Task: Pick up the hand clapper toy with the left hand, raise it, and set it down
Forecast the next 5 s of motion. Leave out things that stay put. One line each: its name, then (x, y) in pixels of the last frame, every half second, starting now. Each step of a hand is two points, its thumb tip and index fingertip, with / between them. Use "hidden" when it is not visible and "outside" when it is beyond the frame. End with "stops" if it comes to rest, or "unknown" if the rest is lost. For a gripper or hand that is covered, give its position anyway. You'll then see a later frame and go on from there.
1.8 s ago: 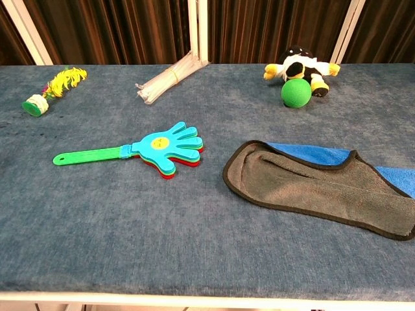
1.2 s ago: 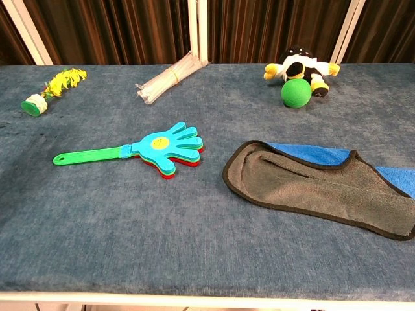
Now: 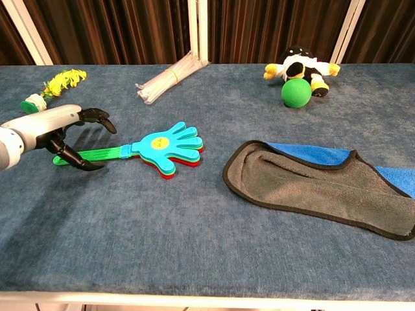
hand clapper toy: (147, 149) (147, 148) (147, 148) (142, 143) (135, 128) (132, 116) (126, 108) (118, 68) (95, 50) (64, 19) (46, 1)
left robot hand: (104, 166)/(115, 132) (114, 160)/(123, 137) (119, 156)/(121, 143) (113, 151)/(115, 138) (105, 133)/(107, 119) (100, 119)/(102, 104) (99, 124)/(101, 109) (97, 121)/(106, 103) (80, 104)/(97, 90) (62, 84)/(84, 74) (49, 53)/(62, 45)

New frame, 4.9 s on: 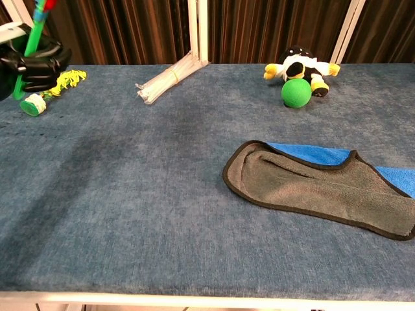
hand clapper toy: (46, 1) hidden (98, 73) (92, 53) hidden (56, 30) (97, 104) hidden hidden (95, 144) (87, 84)
left robot hand: (55, 65)/(70, 52) (25, 3)/(30, 16) (50, 110)/(70, 93) (46, 98)/(66, 83) (14, 1)/(21, 3) (35, 89)/(56, 75) (36, 101)/(56, 88) (14, 31)/(38, 27) (20, 49)/(44, 40) (39, 141)/(57, 131) (44, 124)/(65, 109)

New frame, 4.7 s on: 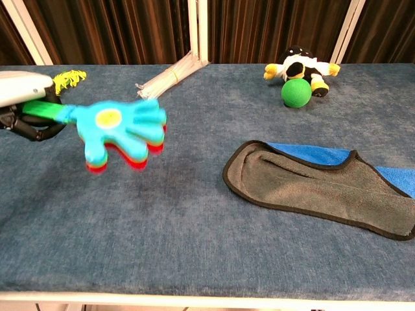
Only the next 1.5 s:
hand clapper toy: (99, 124) (79, 57) (117, 122) (128, 129)
left robot hand: (43, 138)/(65, 122) (44, 114)/(65, 99) (69, 144)/(87, 133) (73, 111)/(80, 63)

